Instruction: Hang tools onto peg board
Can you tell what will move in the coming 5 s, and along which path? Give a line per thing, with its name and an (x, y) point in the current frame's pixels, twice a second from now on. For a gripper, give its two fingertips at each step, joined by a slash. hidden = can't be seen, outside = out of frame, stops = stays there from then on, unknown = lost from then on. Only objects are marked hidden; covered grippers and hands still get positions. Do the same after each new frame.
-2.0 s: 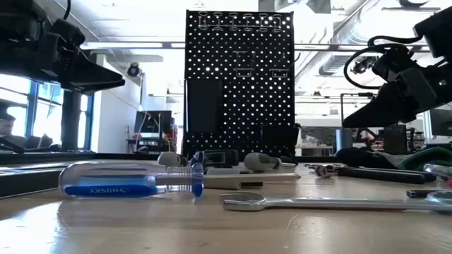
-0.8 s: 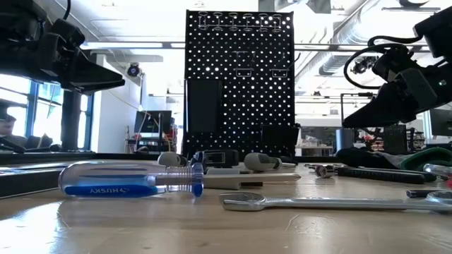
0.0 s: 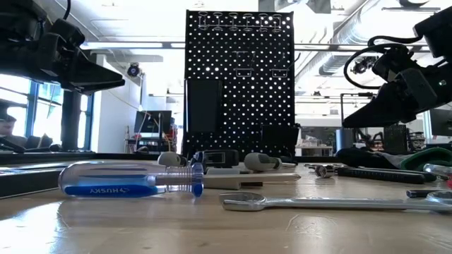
robot's right gripper: (345, 121)/(343, 124) (345, 121)/(343, 124) (345, 121)/(343, 124) (345, 121)/(343, 124) (345, 121)/(343, 124) (342, 120)/(342, 123) (341, 118)/(341, 121) (332, 80)/(331, 89) (320, 30)/(318, 42) (318, 20)/(315, 33) (320, 20)/(316, 35)

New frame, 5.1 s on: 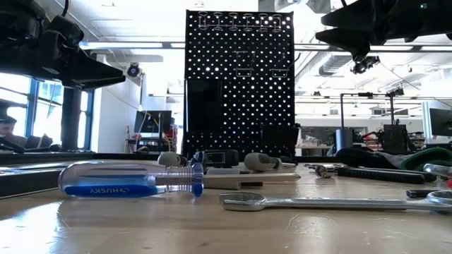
grey-handled screwdriver: (268, 163) (268, 163) (268, 163) (268, 163) (268, 163) (268, 163) (268, 163) (269, 163) (269, 162) (260, 120) (250, 58)
robot's right gripper: (320, 21)/(316, 35) (320, 17)/(316, 31) outside/(303, 9) (312, 71)/(305, 79) (260, 62)/(256, 66) (268, 105)/(258, 102) (287, 136)/(276, 132) (273, 161)/(260, 155) (265, 170)/(258, 166) (245, 127)/(241, 126) outside

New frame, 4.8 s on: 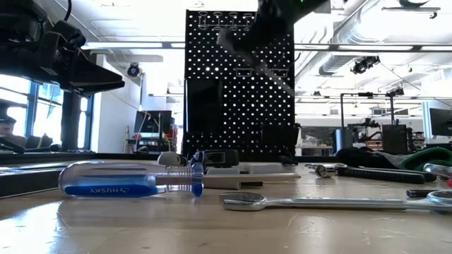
grey-handled screwdriver: (250, 58) hidden hidden (277, 1) (277, 5) (276, 8) (280, 11) stops
grey-handled screwdriver: (173, 160) (173, 160) (173, 160) (173, 160) (173, 160) (173, 160) (173, 160) (173, 160) (173, 160) (182, 161) (191, 161)
robot's left gripper: (125, 76)/(123, 72) (125, 76)/(123, 72) (125, 76)/(123, 72) (125, 76)/(123, 72) (125, 76)/(123, 72) (125, 76)/(123, 72) (125, 76)/(123, 72) (121, 72)/(116, 65) (118, 65)/(109, 57) (159, 77)/(151, 78) (178, 130)/(162, 136)
robot's right gripper: (235, 46)/(235, 48) outside outside outside outside outside outside outside outside outside outside

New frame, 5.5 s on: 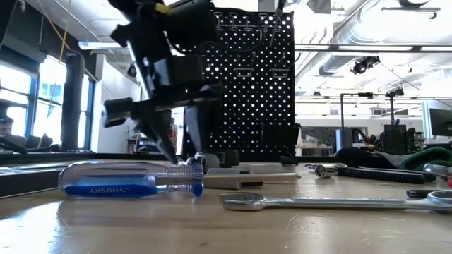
grey-handled screwdriver: (200, 162) (217, 162) (221, 162) (218, 162) (215, 161) (194, 156) (187, 133) (178, 59) hidden hidden hidden
robot's left gripper: (200, 150)/(175, 158) (221, 145)/(203, 150) (243, 125)/(227, 129) (240, 161)/(221, 166) (227, 164)/(215, 168) (201, 152)/(188, 157) (196, 123)/(185, 128) (200, 50)/(193, 53) outside outside outside

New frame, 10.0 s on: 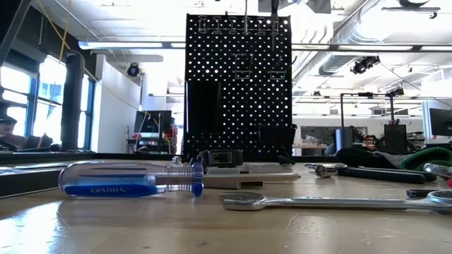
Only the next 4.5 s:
grey-handled screwdriver: (246, 3) (246, 6) (246, 16) stops
robot's left gripper: outside outside outside outside outside outside (127, 58)/(108, 48) (118, 80)/(93, 70) (132, 102)/(110, 95) (131, 132)/(122, 129)
robot's right gripper: outside outside outside outside outside outside outside/(307, 6) (304, 69)/(283, 76) (271, 85)/(258, 90) (264, 115)/(254, 116)

